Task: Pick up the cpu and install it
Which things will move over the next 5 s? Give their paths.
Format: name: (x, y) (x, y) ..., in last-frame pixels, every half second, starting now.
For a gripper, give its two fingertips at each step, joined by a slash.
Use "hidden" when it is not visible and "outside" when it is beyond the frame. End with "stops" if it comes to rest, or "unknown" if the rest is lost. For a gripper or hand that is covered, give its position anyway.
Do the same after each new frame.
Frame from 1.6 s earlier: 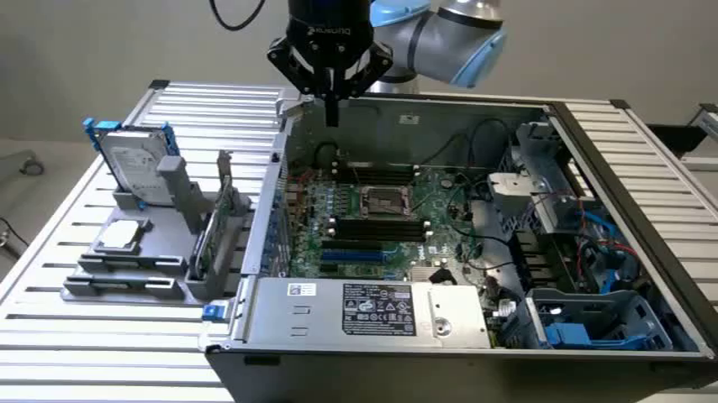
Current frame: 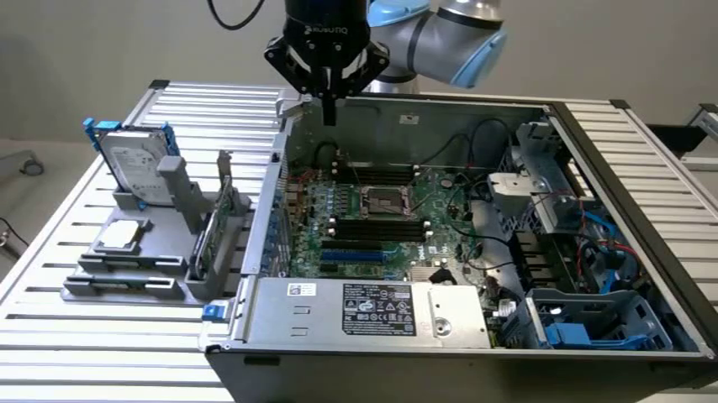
gripper: (330, 122)/(329, 122) (323, 119)/(323, 119) (312, 118)/(312, 118) (294, 116)/(294, 116) (276, 115)/(275, 115) (256, 114)/(256, 114) (236, 114)/(236, 114) (218, 114)/(217, 114) (199, 116)/(199, 116) (182, 120)/(181, 120) (165, 124)/(165, 124)

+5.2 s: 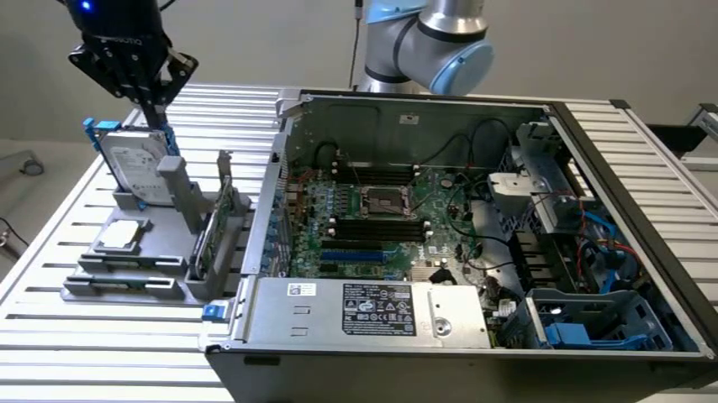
gripper: (159, 126)/(158, 126) (142, 130)/(142, 130) (127, 134)/(126, 134) (111, 138)/(110, 138) (104, 140)/(104, 140) (103, 142)/(102, 142) (102, 143)/(101, 143) stops

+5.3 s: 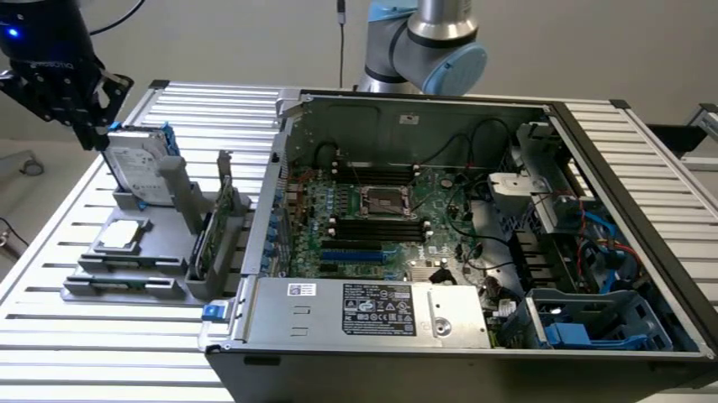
gripper: (101, 147)/(95, 147) (110, 147)/(85, 146) (112, 149)/(74, 148) (108, 154)/(71, 152) (109, 159)/(72, 156) (112, 164)/(72, 160) (115, 169)/(75, 165) (117, 174)/(78, 170) (120, 179)/(81, 175) (121, 186)/(83, 183) (121, 195)/(83, 192)

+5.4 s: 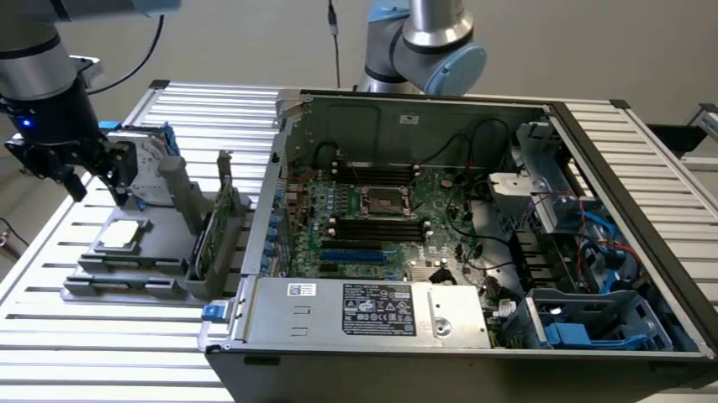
gripper: (121, 203)/(83, 199) (122, 211)/(84, 208) (124, 216)/(87, 213) (128, 220)/(91, 217) (131, 224)/(94, 221) (134, 227)/(98, 225) (136, 230)/(101, 228) stops

